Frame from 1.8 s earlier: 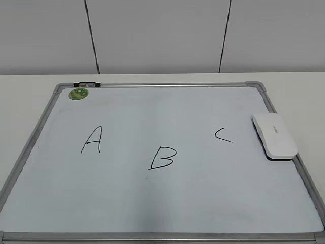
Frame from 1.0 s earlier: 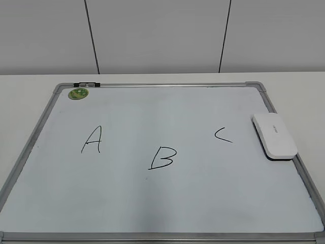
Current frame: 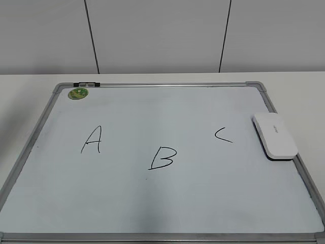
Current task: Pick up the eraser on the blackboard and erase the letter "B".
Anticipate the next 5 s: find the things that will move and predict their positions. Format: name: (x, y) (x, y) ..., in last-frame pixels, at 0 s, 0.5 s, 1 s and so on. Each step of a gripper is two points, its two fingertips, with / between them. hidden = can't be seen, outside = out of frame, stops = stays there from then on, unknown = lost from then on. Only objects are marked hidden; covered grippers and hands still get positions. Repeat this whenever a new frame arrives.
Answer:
robot's left gripper: outside (1, 114)/(15, 114) (28, 123)/(40, 124) (29, 135)/(41, 135) (30, 140)/(42, 140) (34, 142)/(43, 142) (39, 142)/(40, 142) stops
robot's right gripper: outside outside outside outside outside outside outside outside outside (303, 124)/outside (268, 126)/(300, 125)

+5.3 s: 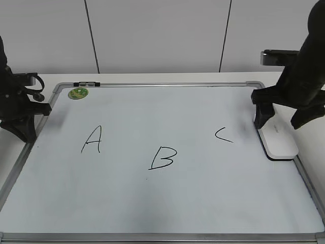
white eraser: (275, 136) (275, 136) (275, 136) (275, 136) (274, 137) (272, 134) (253, 124) (206, 131) (189, 153) (184, 160) (183, 161)
robot's right gripper: (259, 128)/(290, 127) (261, 135)/(292, 134) (263, 135)/(293, 136) (259, 135)/(287, 137) (258, 140)/(285, 140) (259, 139)/(283, 140) (238, 119)/(260, 123) (190, 135)/(211, 131) (174, 163)/(196, 154) (173, 166)/(194, 156) (171, 167)/(192, 158)

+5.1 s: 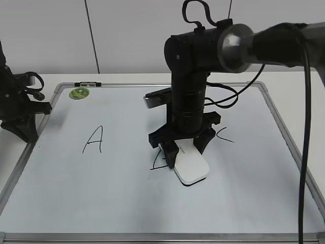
white eraser: (183, 161) (180, 162) (172, 166) (156, 173) (161, 171) (192, 148) (237, 115) (263, 107) (270, 123) stops
robot's right gripper: (171, 168)/(192, 158) (167, 171)/(188, 160) (162, 173)/(184, 163) (139, 182)/(162, 171) (151, 175)/(173, 163) (177, 156)/(198, 148) (206, 118)/(228, 112) (266, 101)/(291, 100) (258, 127)/(281, 127) (261, 128)/(284, 128) (260, 128)/(282, 129)

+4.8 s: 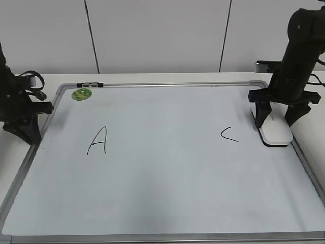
robot's left gripper: (41, 146)/(44, 145) (41, 146)/(44, 145) (31, 125)/(49, 123) outside/(32, 71) outside outside outside stops
robot's right gripper: (261, 128)/(284, 128) (259, 128)/(284, 129) (261, 115)/(290, 115) (278, 68)/(307, 69) (297, 46)/outside outside outside outside stops

